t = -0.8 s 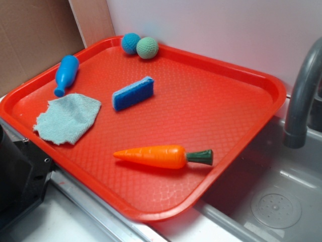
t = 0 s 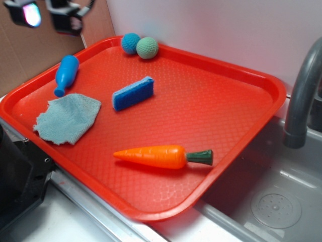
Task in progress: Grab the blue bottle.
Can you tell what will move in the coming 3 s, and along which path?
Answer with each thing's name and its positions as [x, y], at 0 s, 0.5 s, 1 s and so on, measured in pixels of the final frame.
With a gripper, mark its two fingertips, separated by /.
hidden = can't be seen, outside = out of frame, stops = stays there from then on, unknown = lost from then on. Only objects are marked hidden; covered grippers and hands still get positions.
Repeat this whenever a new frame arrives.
blue plastic bottle: [66, 74] [70, 74] [74, 74] [72, 75] [58, 54] [53, 31] [49, 16]
robot's right gripper: [33, 27]/[68, 33] [43, 62]/[75, 62] [62, 82]/[87, 84] [68, 85]/[90, 88] [56, 64]/[80, 68] [36, 25]/[59, 34] [66, 22]/[86, 37]

